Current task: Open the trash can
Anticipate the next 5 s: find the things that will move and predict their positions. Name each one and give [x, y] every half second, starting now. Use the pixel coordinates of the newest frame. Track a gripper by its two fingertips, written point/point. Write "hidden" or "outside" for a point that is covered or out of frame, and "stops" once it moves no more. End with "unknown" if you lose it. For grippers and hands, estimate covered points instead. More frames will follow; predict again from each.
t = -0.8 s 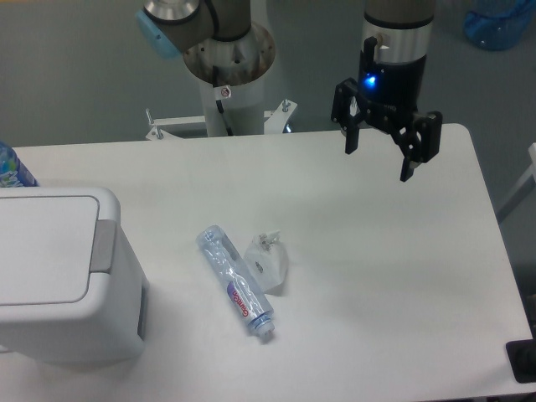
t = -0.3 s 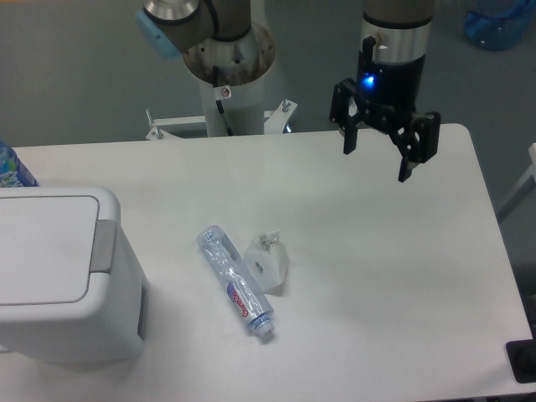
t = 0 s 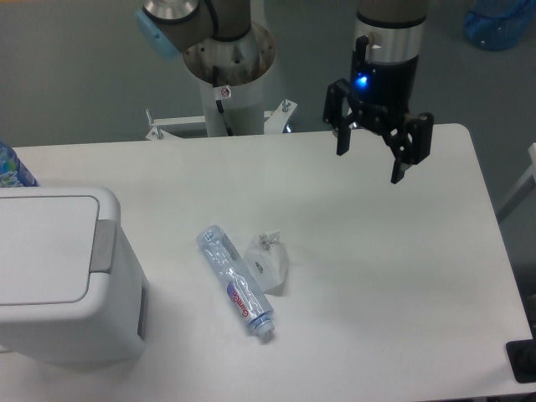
gripper: [399, 179]/[348, 153] [346, 197]/[289, 174] [245, 224]/[183, 204] [174, 256]/[107, 237] [160, 269]/[96, 245] [163, 271]/[101, 247] [158, 271]/[97, 247] [159, 272]/[98, 248] stops

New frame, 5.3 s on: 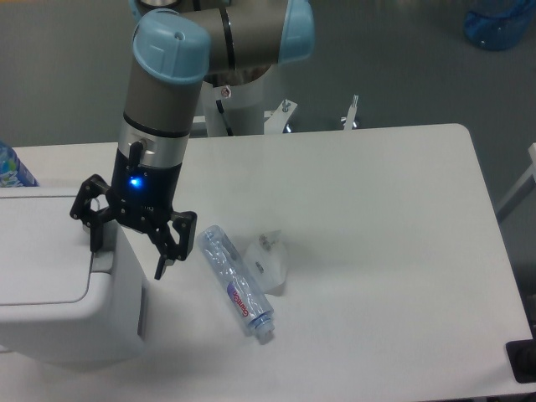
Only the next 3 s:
gripper: [158, 275]/[98, 251] [159, 276]/[99, 252] [160, 275]/[98, 254] [162, 274]/[100, 254] [177, 271]/[113, 253] [183, 271]/[118, 252] [240, 269]/[177, 253]

